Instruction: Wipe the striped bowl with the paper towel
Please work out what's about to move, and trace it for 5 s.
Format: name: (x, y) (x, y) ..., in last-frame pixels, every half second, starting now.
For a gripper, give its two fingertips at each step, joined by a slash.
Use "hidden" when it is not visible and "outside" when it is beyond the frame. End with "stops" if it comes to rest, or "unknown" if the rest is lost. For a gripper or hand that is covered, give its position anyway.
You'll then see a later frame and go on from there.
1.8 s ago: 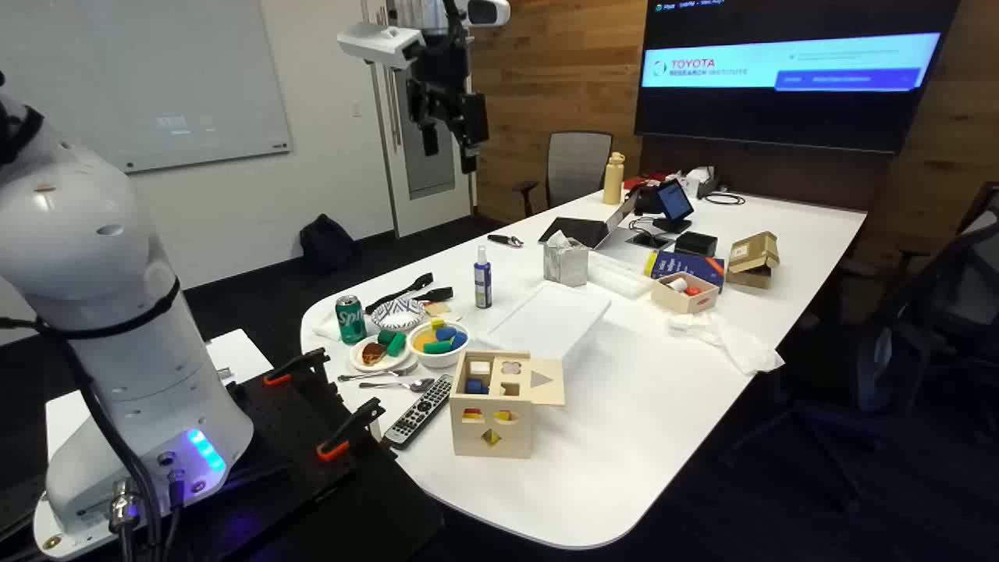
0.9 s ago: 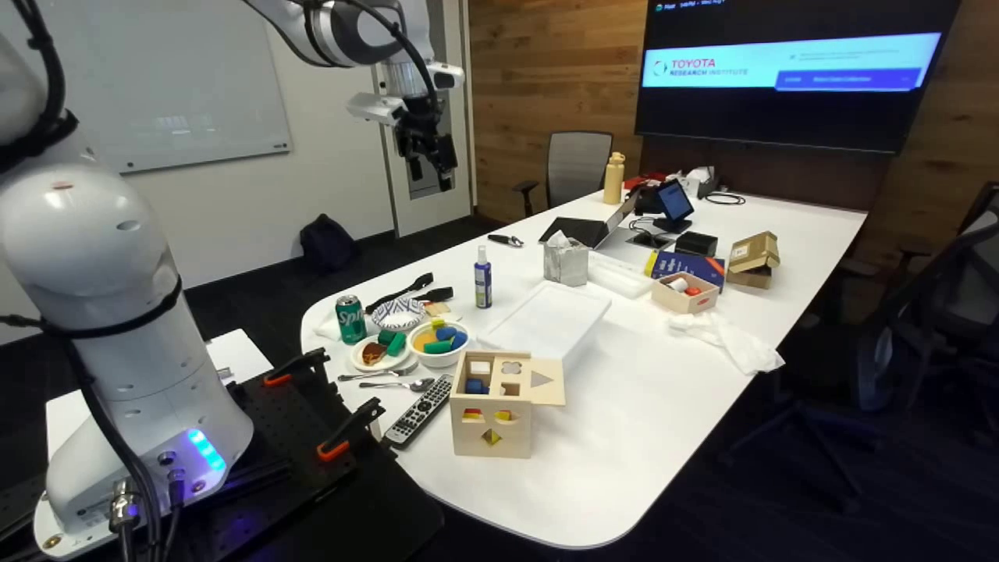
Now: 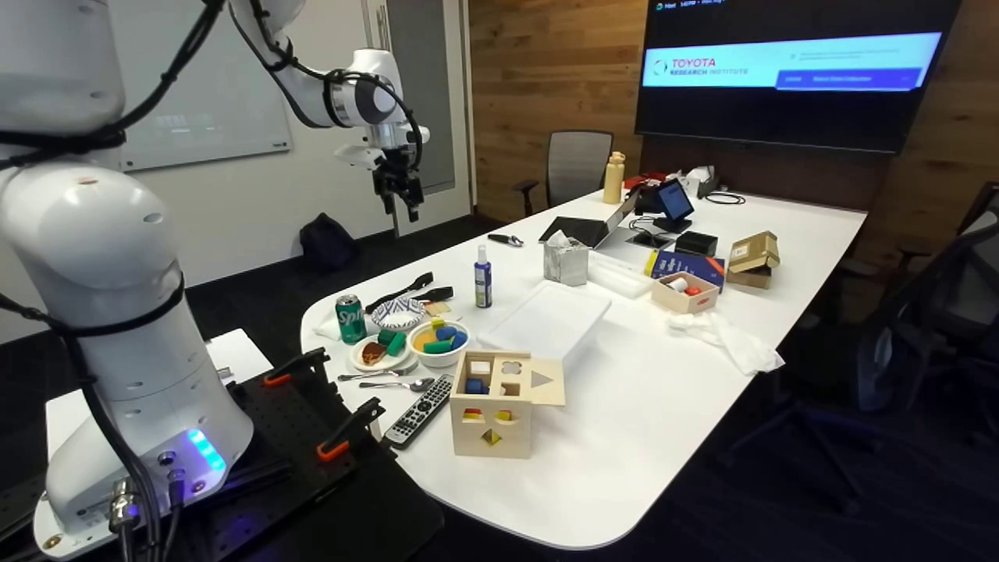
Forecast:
white paper towel: (334, 323) (334, 323) (334, 323) (334, 323) (334, 323) (334, 323) (334, 323) (334, 323) (334, 323) (334, 317) (342, 297)
gripper: (414, 221)/(392, 214) (376, 247)/(354, 241) (345, 264)/(329, 258) (361, 288)/(347, 279) (353, 303)/(343, 292) (350, 307)/(341, 296) (349, 311)/(341, 302) (351, 316)/(344, 309) (349, 321)/(346, 318) (347, 315)/(347, 315) (354, 288)/(354, 288)

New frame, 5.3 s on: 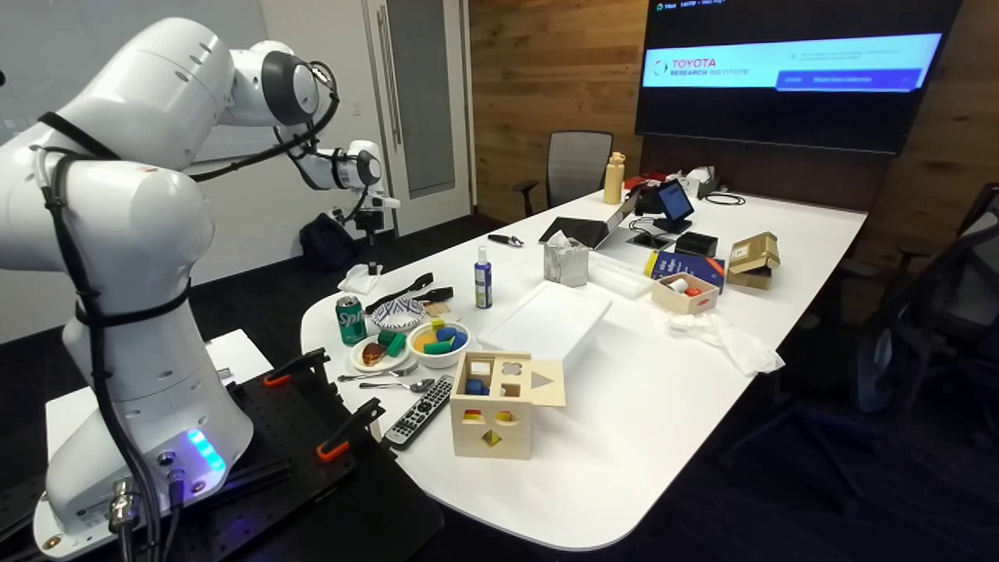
white paper towel: (359, 279) (384, 291) (392, 303) (397, 310) (397, 308) (398, 307) (395, 308) (391, 309) (394, 308) stops
gripper: (373, 274)/(373, 274) (399, 285)/(399, 285) (406, 303)/(406, 303) (408, 308)/(408, 308) (407, 303)/(407, 303) (408, 298)/(408, 298) (405, 302)/(405, 302) (402, 303)/(402, 303) (404, 302)/(404, 302) stops

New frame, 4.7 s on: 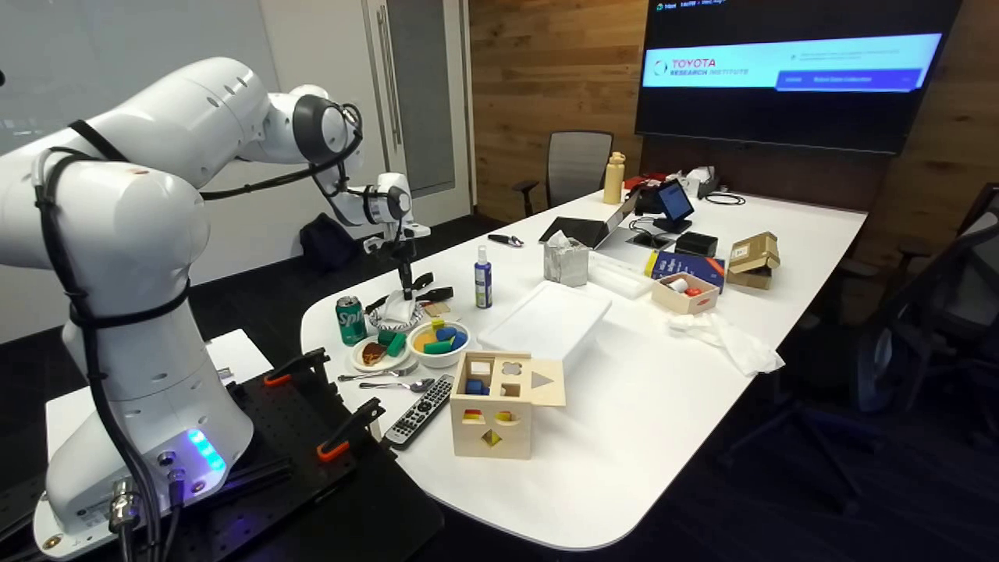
white paper towel: (398, 308) (403, 314) (402, 317) (385, 315) (392, 312) (396, 310) (391, 305) (383, 296) (369, 285) (351, 285) (343, 297)
gripper: (409, 299)/(409, 299) (415, 309)/(415, 309) (415, 312)/(415, 311) (391, 308)/(391, 308) (402, 305)/(402, 305) (409, 302)/(409, 302) (398, 300)/(398, 300) (385, 293)/(385, 293) (385, 274)/(385, 274) (357, 276)/(357, 276) (359, 290)/(358, 289)

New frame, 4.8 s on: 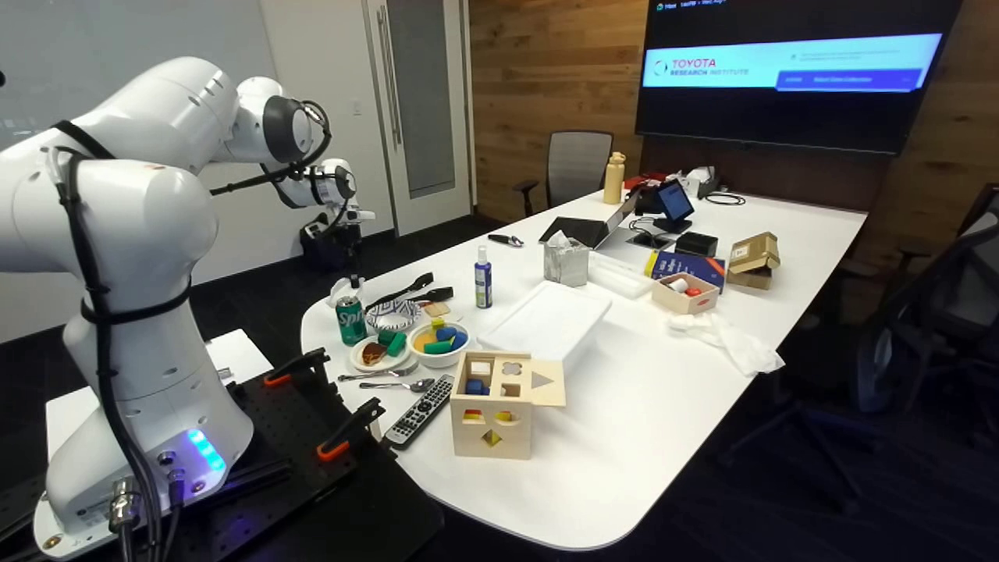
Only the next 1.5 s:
white paper towel: (343, 293) (342, 303) (341, 312) (340, 318)
gripper: (356, 287)/(356, 286) (362, 287)/(360, 285) (367, 266)/(361, 264) (356, 238)/(351, 237)

